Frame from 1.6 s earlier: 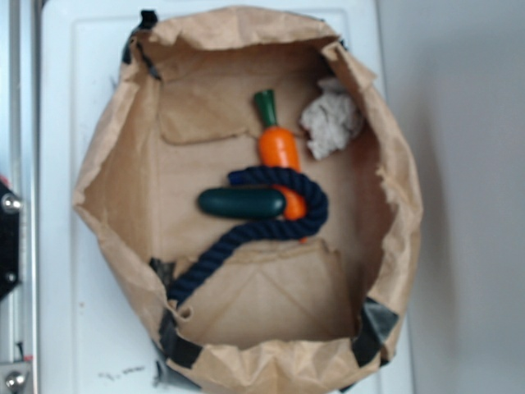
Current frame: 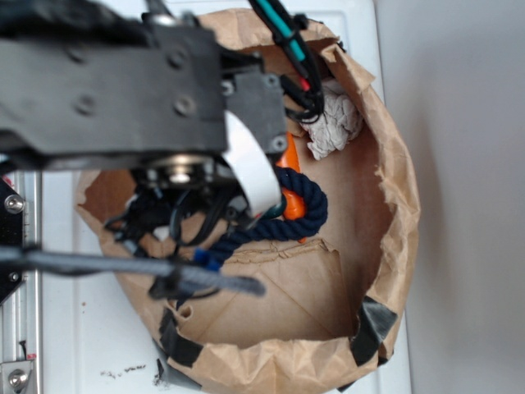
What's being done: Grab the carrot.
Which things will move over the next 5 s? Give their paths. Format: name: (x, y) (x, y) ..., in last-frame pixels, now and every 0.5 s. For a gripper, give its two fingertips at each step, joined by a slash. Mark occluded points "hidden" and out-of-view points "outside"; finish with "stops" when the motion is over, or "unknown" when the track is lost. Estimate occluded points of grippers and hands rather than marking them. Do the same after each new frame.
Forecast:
orange toy carrot: (281, 163) (281, 163) (281, 163) (281, 163) (281, 163) (281, 163) (281, 163) (282, 163) (285, 165) (290, 169) (294, 171)
dark green toy cucumber: (242, 203) (242, 203) (242, 203) (242, 203) (242, 203) (242, 203) (242, 203) (242, 203) (243, 206) (247, 214) (250, 222)
navy blue rope: (256, 227) (256, 227) (256, 227) (256, 227) (256, 227) (256, 227) (256, 227) (256, 227) (258, 229) (265, 233) (269, 237)
crumpled white paper: (331, 121) hidden hidden hidden (331, 121) (331, 121) (331, 121) (331, 121) (333, 122) (338, 124) (341, 125)
robot gripper: (157, 233)/(244, 185) (200, 221)/(284, 173) (219, 208)/(303, 159) (202, 193)/(288, 143) (185, 178)/(274, 127) (181, 158)/(269, 106) (182, 155)/(267, 104) (192, 175)/(271, 129) (212, 185)/(288, 141) (234, 190)/(310, 147) (253, 195)/(326, 153)

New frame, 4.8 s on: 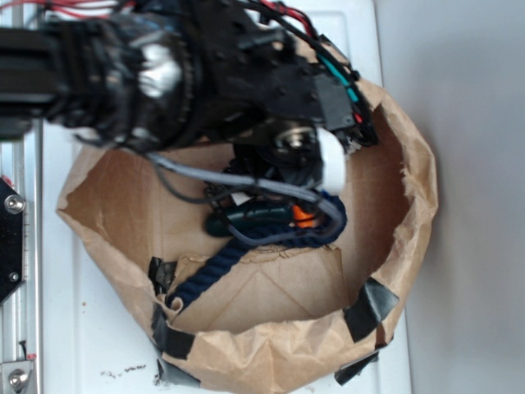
orange toy carrot: (294, 171) hidden hidden (291, 166) (291, 166) (291, 166) (291, 166) (293, 168) (293, 168) (309, 153) (285, 98)
crumpled white paper: (341, 125) hidden (322, 105) hidden hidden hidden hidden (305, 95) (305, 95) hidden (294, 104)
robot gripper: (248, 194)/(323, 151) (260, 197)/(331, 155) (251, 202)/(323, 160) (245, 194)/(319, 151) (235, 165)/(311, 123) (234, 166)/(308, 124) (235, 177)/(307, 135) (240, 184)/(305, 144) (261, 177)/(295, 150) (269, 164)/(304, 130) (255, 127)/(287, 83)

